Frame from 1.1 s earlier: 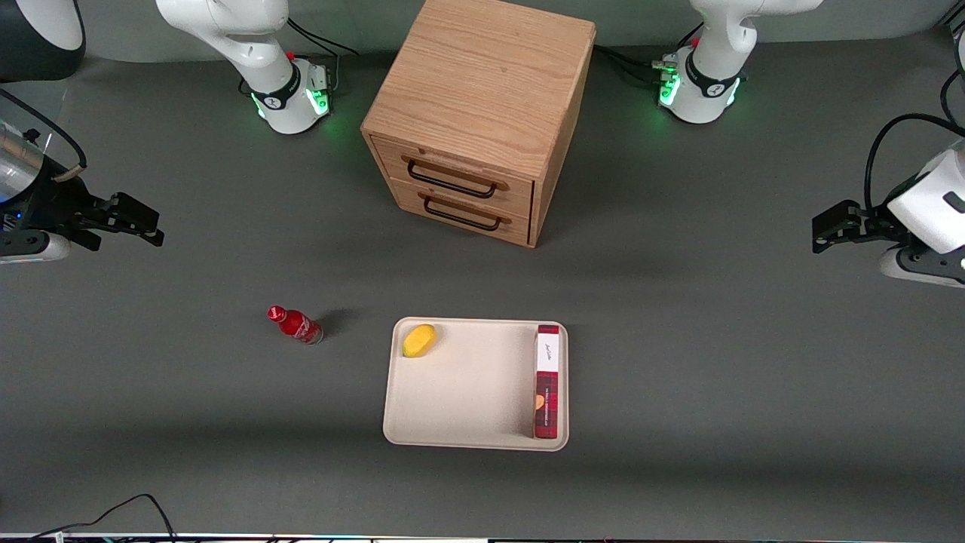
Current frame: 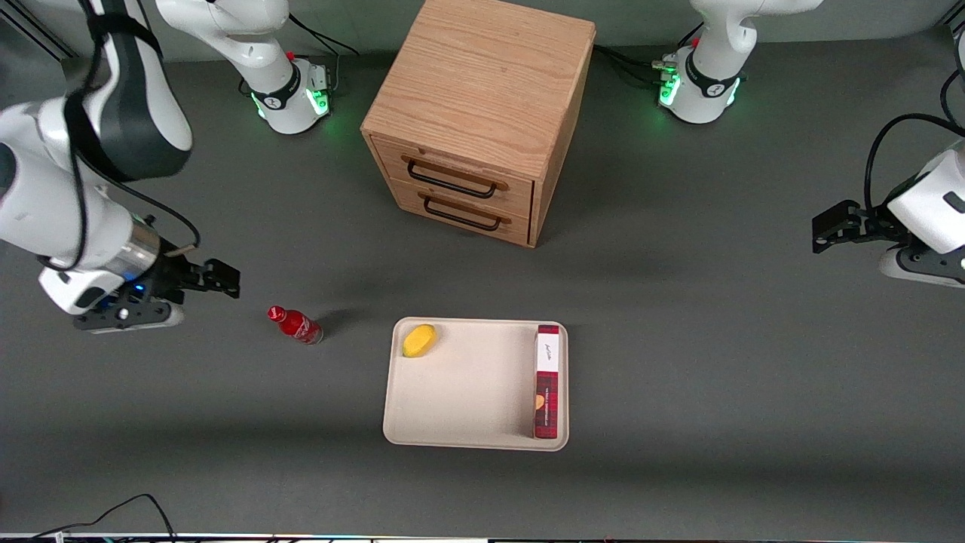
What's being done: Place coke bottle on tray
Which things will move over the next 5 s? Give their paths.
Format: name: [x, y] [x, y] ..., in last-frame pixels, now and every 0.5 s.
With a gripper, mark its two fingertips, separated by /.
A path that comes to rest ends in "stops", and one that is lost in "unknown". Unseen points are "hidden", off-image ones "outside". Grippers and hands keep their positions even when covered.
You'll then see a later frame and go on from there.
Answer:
red coke bottle: [297, 324] [297, 324] [297, 324] [297, 324] [297, 326] [242, 298] [291, 315] [344, 334] [378, 371] [403, 389] [411, 398]
gripper: [187, 299]/[238, 294] [231, 309]/[276, 306] [254, 313]/[296, 311] [263, 317]/[296, 315] [273, 317]/[287, 316] [214, 290]/[232, 290] [198, 271]/[216, 270] [312, 310]/[330, 310] [350, 366]/[367, 367] [381, 383]/[397, 381] [389, 386]/[404, 384]

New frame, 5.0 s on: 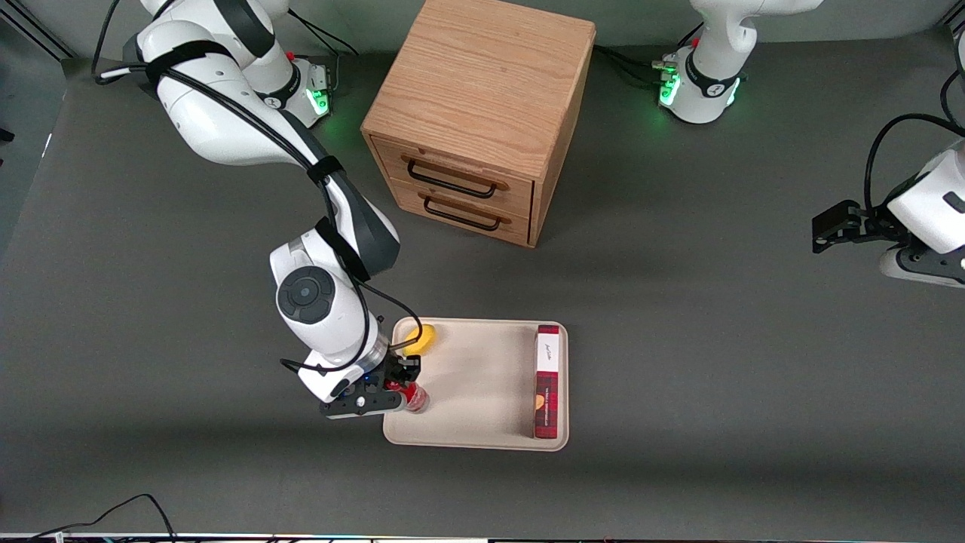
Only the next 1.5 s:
gripper: [389, 386]/[404, 384] [381, 390]/[415, 386] [347, 378]/[396, 374] [247, 308]/[299, 305]

